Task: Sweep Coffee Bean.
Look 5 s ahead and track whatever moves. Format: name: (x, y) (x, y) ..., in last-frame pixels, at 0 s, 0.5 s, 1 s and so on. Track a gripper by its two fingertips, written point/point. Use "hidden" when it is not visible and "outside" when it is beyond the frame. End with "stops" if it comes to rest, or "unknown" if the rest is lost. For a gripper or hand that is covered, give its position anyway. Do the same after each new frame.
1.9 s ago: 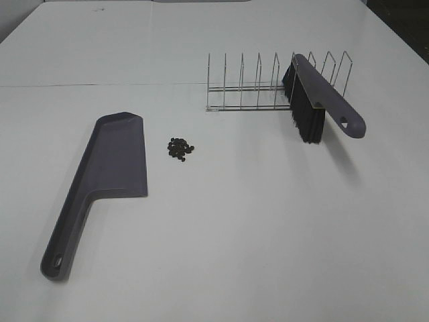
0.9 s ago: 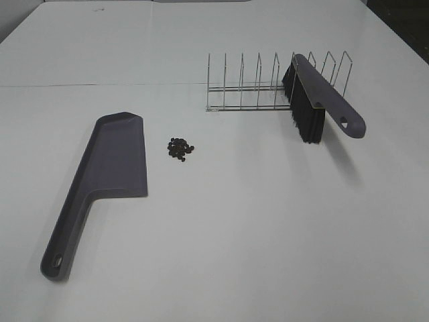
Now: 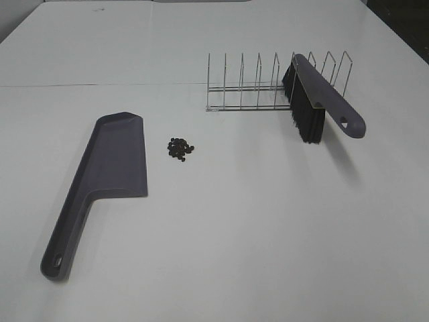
left gripper: outside outside outside outside outside outside outside outside (6, 164)/(18, 163) (21, 194)/(50, 192) (36, 225)/(81, 222)

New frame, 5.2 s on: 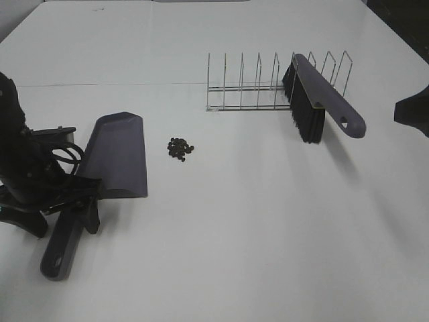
gray dustpan: (100, 182) (101, 183) (92, 166) (84, 160) (82, 161) (81, 160) (82, 158) stops
gray brush with black bristles: (318, 100) (318, 100) (318, 100) (318, 100) (318, 100) (318, 100) (318, 100) (318, 100) (318, 100) (320, 100) (326, 80)
left gripper: (42, 237)/(93, 233) (53, 232)/(82, 234) (44, 216)/(70, 218) (33, 211)/(60, 212) (29, 211)/(57, 213) (28, 210)/(56, 212) (29, 208)/(57, 210) stops
right gripper: (394, 119)/(396, 105) (394, 119)/(396, 105) (394, 119)/(396, 105) (398, 95)/(400, 80) outside outside (300, 37)/(338, 32) (296, 69)/(330, 64) (296, 85)/(326, 82) (302, 96)/(327, 91) (308, 78)/(331, 72)

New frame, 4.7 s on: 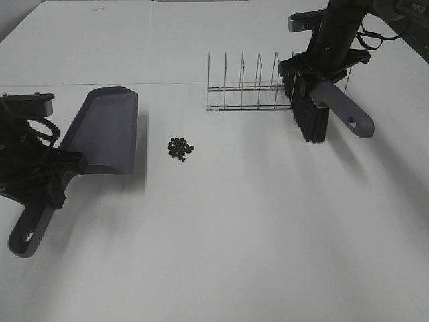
gray dustpan: (83, 157) (83, 157) (81, 160) (78, 163) (76, 165) (80, 174) (91, 184) (102, 186) (113, 188) stops
gray brush with black bristles: (322, 100) (328, 71) (340, 41) (355, 31) (367, 80) (372, 96) (363, 96) (347, 96) (332, 95) (305, 129) (276, 142)
left gripper: (30, 207)/(58, 209) (30, 207)/(58, 209) (26, 209)/(54, 211) (21, 211)/(50, 213) (18, 212)/(48, 214) (22, 222)/(50, 225) (34, 232)/(61, 236) (48, 234)/(73, 238) (62, 236)/(85, 240) stops
right gripper: (304, 97)/(326, 92) (310, 69)/(333, 63) (318, 36)/(343, 29) (328, 24)/(356, 15) (341, 77)/(368, 67) (346, 95)/(372, 85) (336, 95)/(363, 85) (319, 94)/(346, 85) (302, 94)/(328, 85) (278, 125)/(301, 117) (253, 137)/(273, 129)

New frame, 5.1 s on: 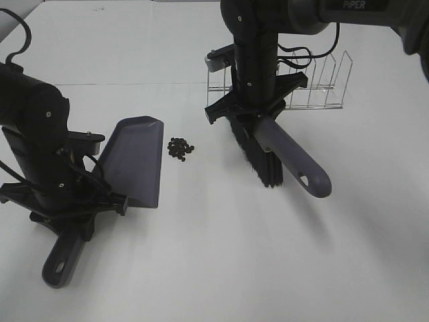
gray brush with black bristles: (271, 144) (227, 160) (155, 148) (196, 108) (217, 160) (168, 143) (185, 96) (237, 60) (288, 46) (331, 60) (359, 86)
dark coffee beans: (180, 148) (180, 148) (117, 172) (121, 177) stops
right gripper: (249, 138)/(269, 130) (207, 156)/(225, 146) (129, 149)/(150, 140) (172, 105)/(194, 97) (192, 156)/(211, 148) (143, 143)/(164, 134) (159, 92)/(181, 83) (212, 52)/(236, 43) (266, 37)/(292, 30) (308, 56)/(333, 49) (332, 85)/(358, 78)

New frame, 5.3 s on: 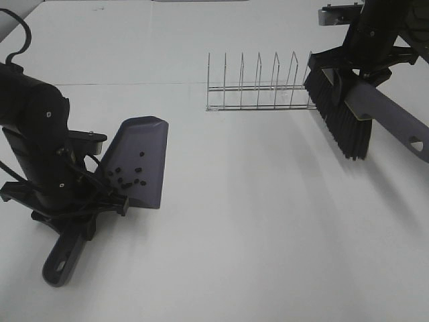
gray dustpan: (115, 187) (115, 187) (115, 187) (116, 187) (117, 187) (117, 187) (117, 186) (118, 183) (126, 146) (142, 143) (149, 168)
gray brush with black bristles: (362, 105) (349, 113) (336, 118) (328, 111) (320, 104) (318, 101) stops
dark coffee beans: (125, 177) (125, 177) (125, 177) (126, 177) (127, 176) (127, 176) (127, 176) (128, 173) (132, 139) (148, 135) (156, 160)
left gripper: (64, 236)/(88, 240) (64, 236)/(88, 240) (64, 235)/(89, 239) (64, 235)/(89, 239) (64, 235)/(89, 239) (64, 235)/(89, 239) (65, 234)/(89, 238) (66, 231)/(90, 235) (75, 196)/(100, 200) (94, 189)/(118, 193) (101, 208)/(125, 213)
right gripper: (336, 105)/(361, 98) (325, 109)/(349, 103) (316, 112)/(338, 106) (309, 104)/(332, 99) (303, 96)/(326, 91) (302, 95)/(337, 93) (308, 59)/(351, 60) (317, 28)/(366, 30) (347, 81)/(405, 85) (380, 104)/(428, 108) (390, 134)/(428, 137)

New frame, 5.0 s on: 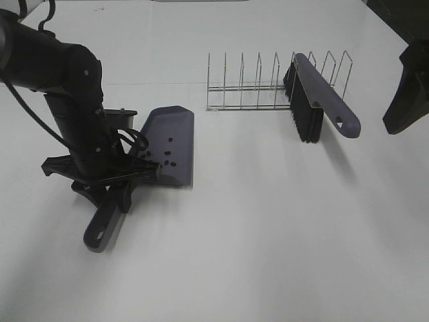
left gripper: (101, 208)/(125, 213) (95, 205)/(137, 209) (44, 151)/(103, 163) outside outside outside outside outside outside outside outside

